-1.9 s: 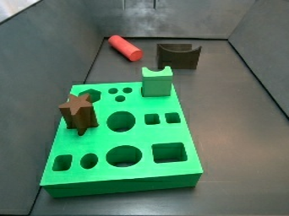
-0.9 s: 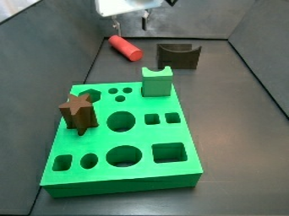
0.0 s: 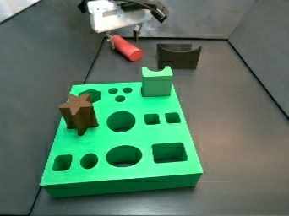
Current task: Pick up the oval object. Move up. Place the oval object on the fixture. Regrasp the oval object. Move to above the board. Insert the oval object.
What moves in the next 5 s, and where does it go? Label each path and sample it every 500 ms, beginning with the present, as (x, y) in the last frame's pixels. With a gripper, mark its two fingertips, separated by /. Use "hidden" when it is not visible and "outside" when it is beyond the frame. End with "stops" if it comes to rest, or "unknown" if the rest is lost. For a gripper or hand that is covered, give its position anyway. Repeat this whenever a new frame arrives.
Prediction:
red oval peg: (126, 48) (126, 48) (125, 47) (125, 45) (125, 40) (126, 30) (125, 19) (125, 7) (127, 1) (138, 6) (150, 15)
gripper: (135, 42)/(115, 48) (134, 48)/(114, 54) (129, 50)/(120, 53) (130, 47)/(121, 49) (129, 43)/(120, 46) (130, 32)/(120, 35) (130, 21)/(120, 23) (129, 8)/(119, 10) outside (144, 10)/(132, 12) (158, 20)/(145, 21)

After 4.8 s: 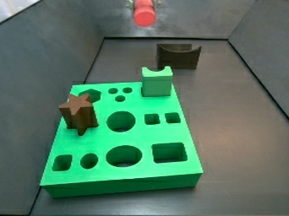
red oval peg: (144, 12) (158, 19) (179, 4) (182, 0) (182, 0) (182, 10) (181, 33) (180, 47) stops
gripper: (152, 16)/(140, 17) (167, 24)/(154, 25) (186, 8)/(172, 9) (191, 6)/(177, 7) (192, 5)/(177, 6) (189, 18)/(175, 18) (187, 42)/(175, 41) (187, 51)/(175, 51) (195, 50)/(168, 49) (200, 30)/(171, 30) (199, 16)/(168, 16)

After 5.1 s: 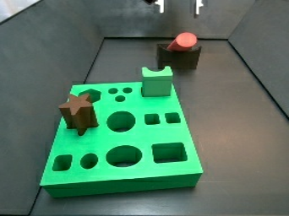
gripper: (196, 17)/(166, 16) (179, 16)/(149, 15) (159, 30)/(130, 28) (154, 49)/(128, 41) (151, 52)/(132, 38) (148, 53)/(137, 35) (145, 54)/(142, 31) (149, 53)/(149, 30) (161, 54)/(161, 30) (172, 54)/(171, 31) (180, 54)/(179, 31)

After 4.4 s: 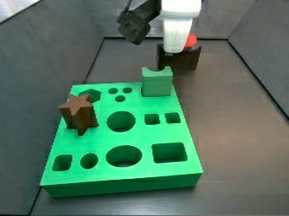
red oval peg: (180, 47) (180, 47) (180, 47) (180, 47) (180, 47) (180, 47) (180, 47) (180, 47) (180, 47) (182, 41) (184, 34)
gripper: (170, 54)/(169, 31) (178, 54)/(177, 31) (185, 54)/(183, 31) (186, 54)/(184, 31) (186, 54)/(184, 31) (186, 54)/(184, 31) (186, 54)/(184, 31) (186, 54)/(184, 31) (186, 54)/(184, 31) (186, 54)/(184, 31) (185, 38)/(184, 28)

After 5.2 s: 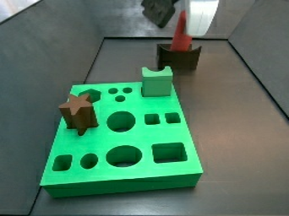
red oval peg: (185, 32) (192, 15) (199, 3) (202, 0) hidden hidden (135, 1) (136, 7) (142, 12) (140, 15) (146, 18)
gripper: (188, 33)/(187, 22) (199, 7)/outside outside outside outside outside outside outside outside outside outside

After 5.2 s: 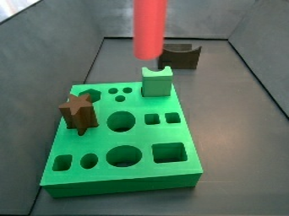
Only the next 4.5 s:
red oval peg: (150, 19) (146, 27) (139, 39) (142, 49) (141, 54) (140, 63) (136, 84) (129, 100) (121, 111) (118, 115)
gripper: outside outside outside (159, 20)/(137, 10) (152, 31)/(140, 19) (147, 55)/(142, 40) (139, 79)/(137, 61) (132, 96)/(133, 77) (115, 113)/(119, 92) (119, 114)/(123, 93)

